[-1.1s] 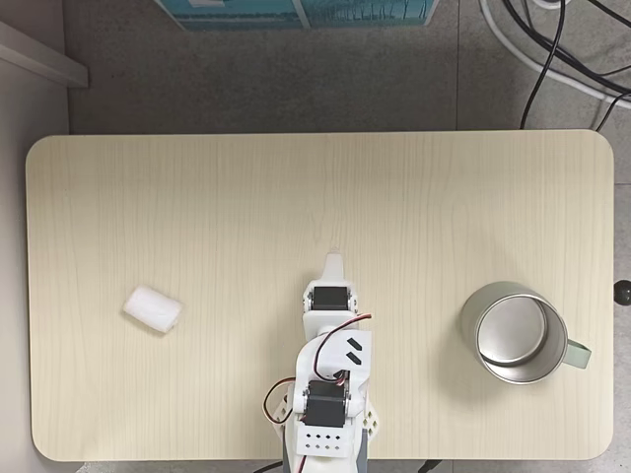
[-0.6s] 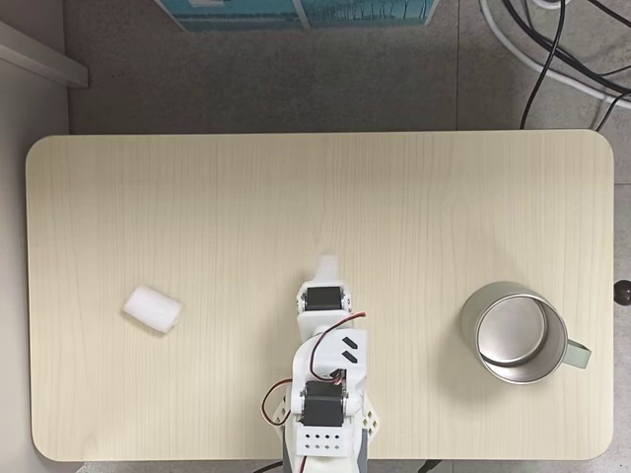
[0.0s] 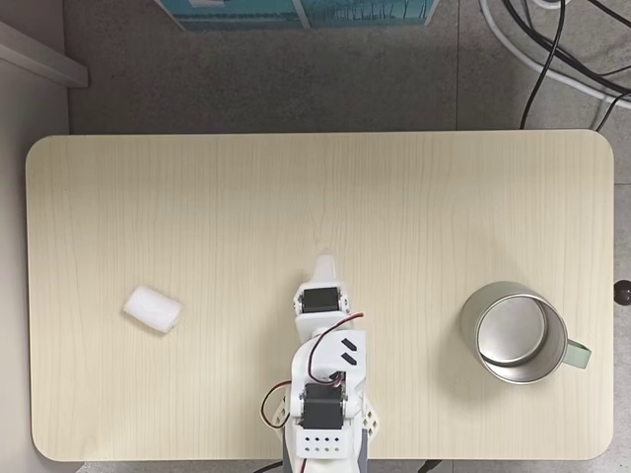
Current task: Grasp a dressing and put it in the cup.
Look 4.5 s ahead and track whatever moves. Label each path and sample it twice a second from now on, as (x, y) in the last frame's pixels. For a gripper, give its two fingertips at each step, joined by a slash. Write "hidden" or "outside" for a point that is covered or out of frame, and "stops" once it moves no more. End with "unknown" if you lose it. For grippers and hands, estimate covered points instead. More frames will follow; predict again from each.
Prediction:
white gauze roll: (153, 308) (153, 308) (153, 308) (153, 308) (153, 308) (145, 299) (131, 284) (176, 260) (400, 281) (513, 336)
white robot gripper: (326, 254)/(323, 248) (267, 276)/(254, 281) (201, 293)/(183, 317) (178, 301)/(157, 328) (178, 303)/(157, 327) (167, 293)/(149, 315) (149, 278)/(133, 297) (185, 257)/(170, 265) (403, 277)/(395, 281) (518, 328)/(507, 336)

